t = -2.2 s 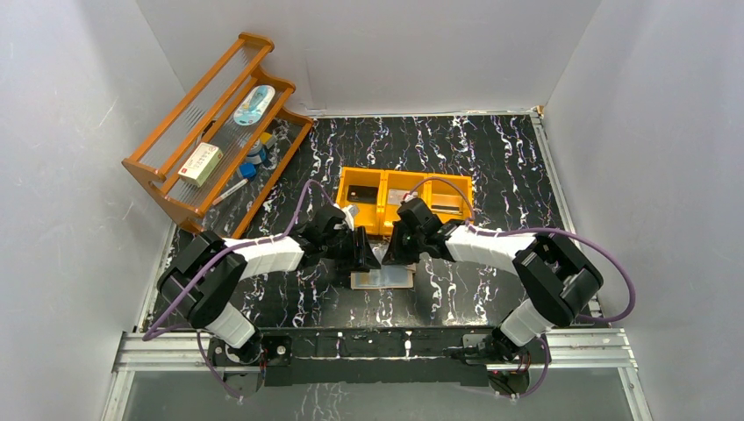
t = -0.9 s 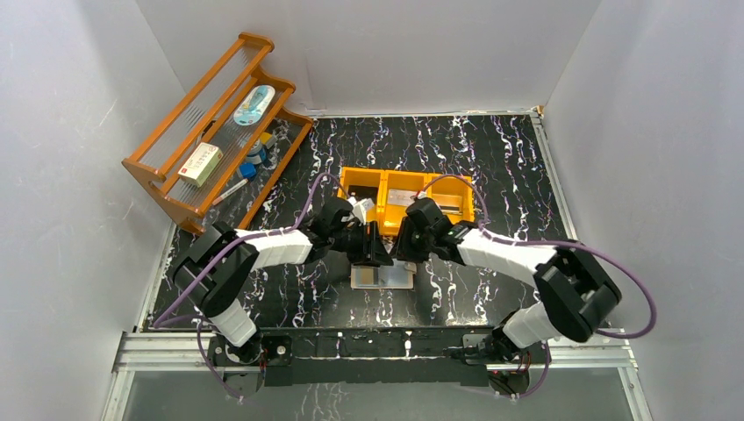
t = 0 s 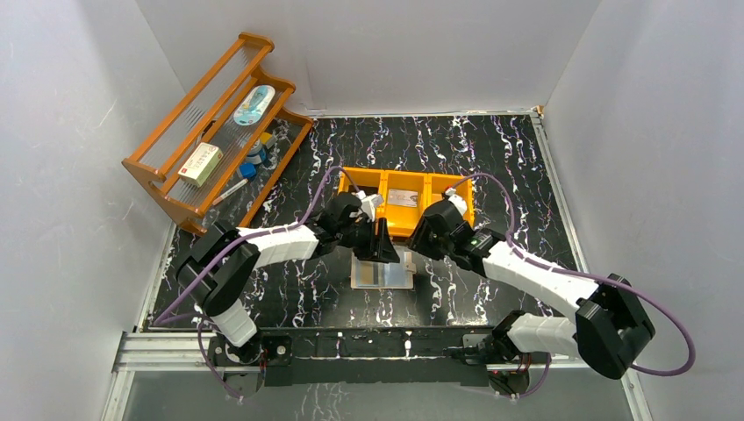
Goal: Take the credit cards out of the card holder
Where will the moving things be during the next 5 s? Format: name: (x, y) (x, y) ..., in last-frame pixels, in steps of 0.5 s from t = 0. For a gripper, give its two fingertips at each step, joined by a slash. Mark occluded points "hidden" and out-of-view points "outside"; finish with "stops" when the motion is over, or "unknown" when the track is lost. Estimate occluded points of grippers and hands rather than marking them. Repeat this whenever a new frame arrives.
robot's left gripper: (392, 261)/(400, 261) (386, 263)/(394, 263) (385, 269)/(393, 268) (384, 270)/(392, 269) (385, 270)/(392, 269) (379, 264)/(388, 264) (340, 259)/(354, 256) (334, 260)/(348, 256) (337, 263)/(351, 259) (352, 259)/(365, 256) (356, 257)/(369, 255)
robot's right gripper: (406, 242)/(417, 247) (397, 254)/(409, 258) (404, 260)/(421, 265) (414, 263)/(432, 266) (432, 259)/(446, 262) (419, 236)/(435, 240) (379, 257)/(397, 258) (378, 264)/(394, 263) (387, 262)/(387, 262) (388, 263)/(388, 263) (384, 258)/(396, 261)

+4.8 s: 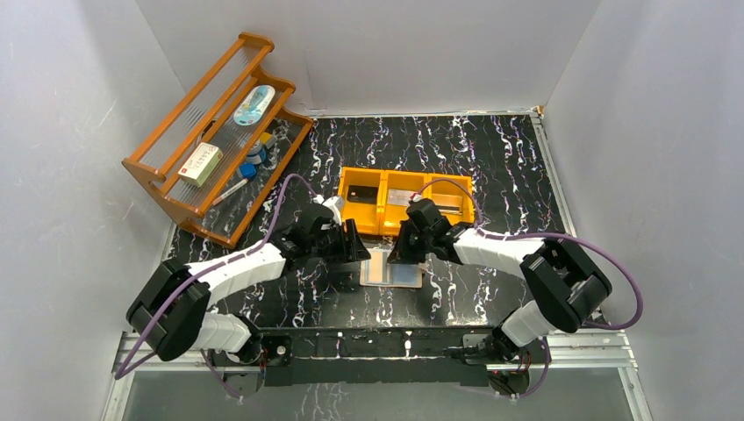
robot's left gripper: (358, 258)/(371, 256) (346, 252)/(359, 249) (339, 249)/(353, 245) (341, 255)/(355, 251) (354, 257)/(367, 254) (366, 261)/(377, 259) (362, 261)/(374, 258) (357, 256)/(369, 253) (366, 254)/(377, 252) stops
robot's right gripper: (388, 259)/(389, 260) (374, 255)/(393, 257) (371, 261)/(391, 259) (379, 259)/(383, 259) stops

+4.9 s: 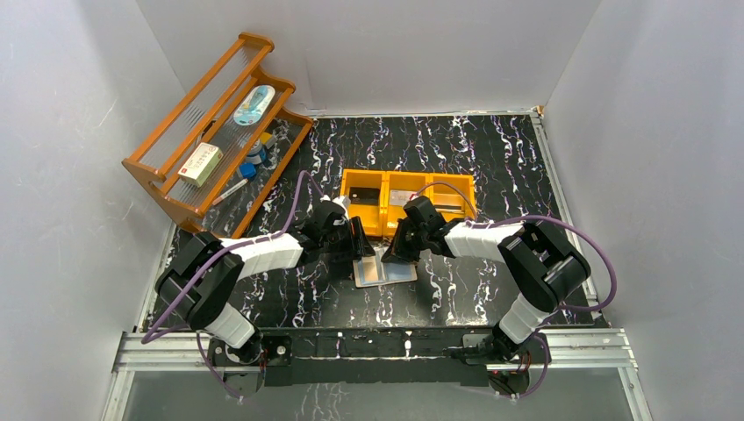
gold credit card: (370, 268) (370, 268) (370, 268) (373, 266) (376, 267) (379, 268) (382, 269) (399, 269) (402, 269) stops
robot's left gripper: (364, 256)/(375, 254) (363, 257)/(374, 254) (366, 257)/(376, 254) (373, 257)/(380, 255) (377, 258)/(384, 257) (385, 256)/(391, 255) (394, 263)/(401, 262) (390, 259)/(399, 258) (379, 263)/(389, 262) (374, 270)/(384, 268) (373, 269)/(383, 268)
robot's right gripper: (385, 259)/(385, 259) (385, 259)/(385, 259) (385, 260)/(385, 260) (385, 260)/(387, 260) (383, 259)/(390, 261) (394, 253)/(404, 257) (415, 243)/(425, 248) (413, 242)/(423, 247) (403, 261)/(412, 265) (417, 266)/(428, 270) (410, 254)/(421, 257)

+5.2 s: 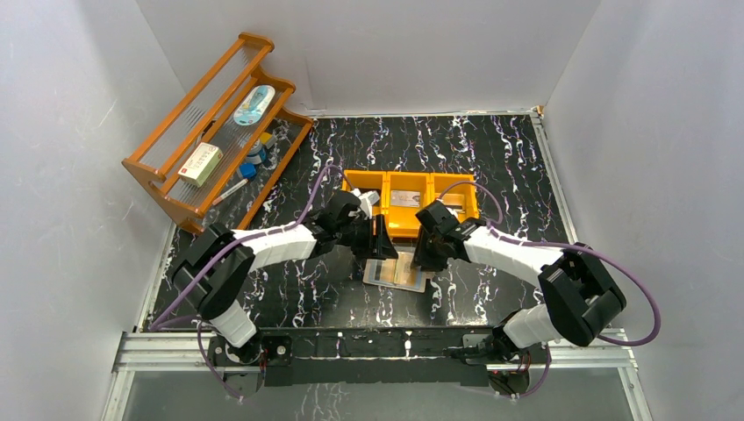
robot's left gripper: (389, 258)/(398, 256) (394, 266)/(402, 264) (397, 268)/(404, 267) (402, 267)/(405, 266) (399, 268)/(404, 267) (399, 271)/(399, 271) (396, 271)/(396, 271) (393, 270)/(393, 270) stops

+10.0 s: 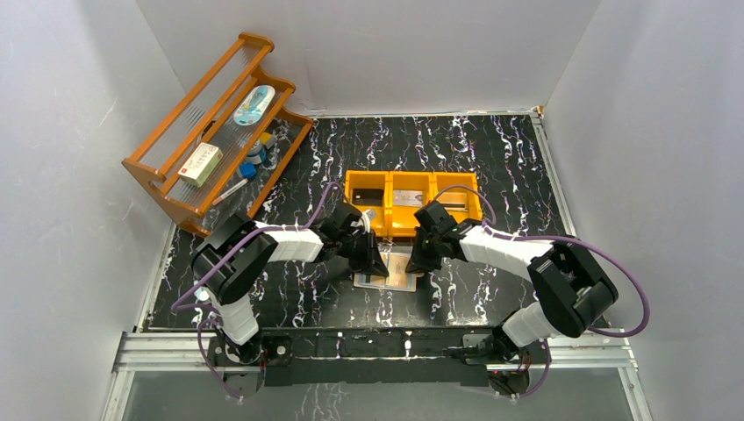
gold credit card: (398, 271) (398, 271) (397, 270) (393, 270) (389, 269) (386, 267) (385, 265) (383, 265) (378, 252) (372, 227) (380, 227)
robot's left gripper: (390, 275)/(390, 275) (391, 274)/(392, 274) (392, 274)/(392, 274) (388, 272)/(388, 272) (382, 270)/(382, 270) (382, 267)/(382, 267) (384, 265)/(386, 265) (384, 268)/(384, 268) (376, 251)/(376, 251) (372, 230)/(372, 230) (376, 229)/(376, 229)
robot's right gripper: (407, 269)/(410, 270) (407, 269)/(410, 270) (407, 269)/(410, 270) (407, 268)/(410, 269) (407, 268)/(410, 269) (396, 260)/(403, 262) (393, 266)/(401, 268) (393, 265)/(400, 268) (391, 245)/(409, 251) (389, 217)/(401, 222) (380, 221)/(386, 224)

